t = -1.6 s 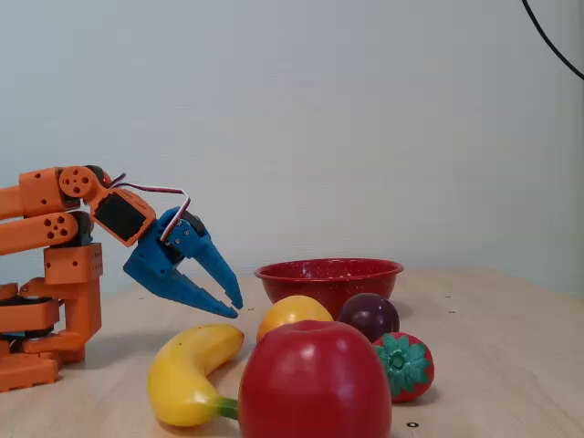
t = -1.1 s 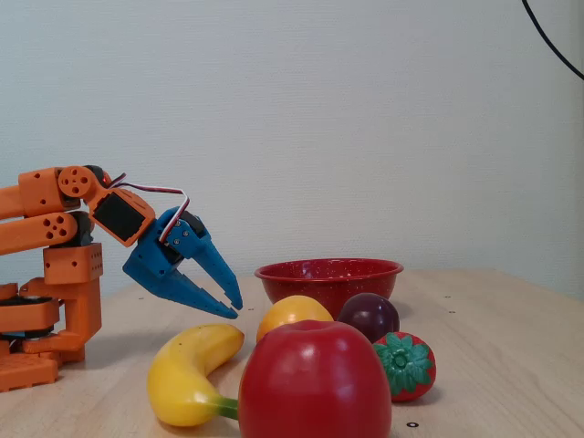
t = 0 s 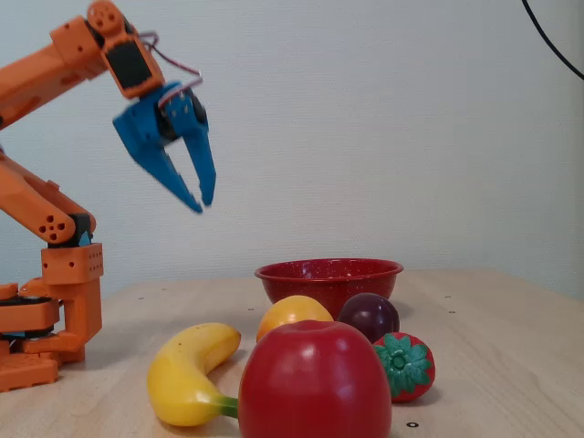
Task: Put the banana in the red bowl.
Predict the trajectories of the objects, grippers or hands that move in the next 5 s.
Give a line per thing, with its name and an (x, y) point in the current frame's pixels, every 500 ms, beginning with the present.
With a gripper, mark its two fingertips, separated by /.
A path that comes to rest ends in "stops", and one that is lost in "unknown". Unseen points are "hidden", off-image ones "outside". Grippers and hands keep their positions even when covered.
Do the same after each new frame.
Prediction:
yellow banana: (188, 374) (188, 374) (188, 374) (188, 374) (188, 374) (188, 374) (188, 374) (188, 374) (188, 375) (187, 376) (175, 369)
blue gripper: (201, 213)/(208, 204) (156, 243)/(166, 238) (128, 274)/(164, 264) (127, 303)/(222, 280) (115, 335)/(247, 302) (120, 365)/(258, 326) (121, 381)/(260, 342) (123, 388)/(257, 350) (131, 391)/(242, 365) (142, 391)/(219, 386) (135, 379)/(204, 376)

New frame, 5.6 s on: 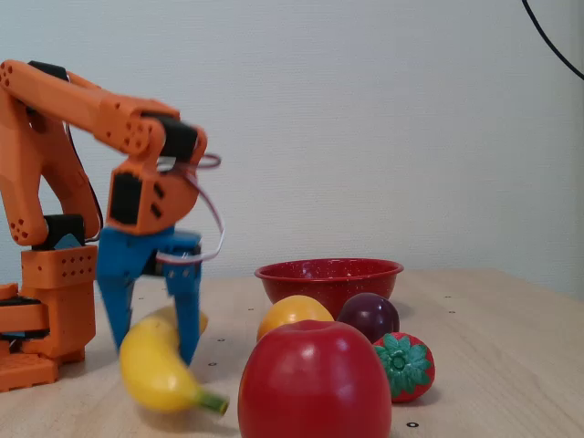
yellow banana: (161, 361) (209, 274) (256, 203) (301, 203) (329, 220) (332, 263) (326, 264) (319, 266) (313, 267) stops
blue gripper: (126, 363)/(187, 364) (171, 291)/(228, 288) (217, 234)/(268, 225) (269, 239)/(302, 211) (301, 251)/(327, 210) (305, 273)/(336, 227) (286, 287)/(308, 252) (266, 300)/(280, 278) (247, 314)/(252, 303) (241, 317)/(246, 307) (236, 320)/(240, 310)

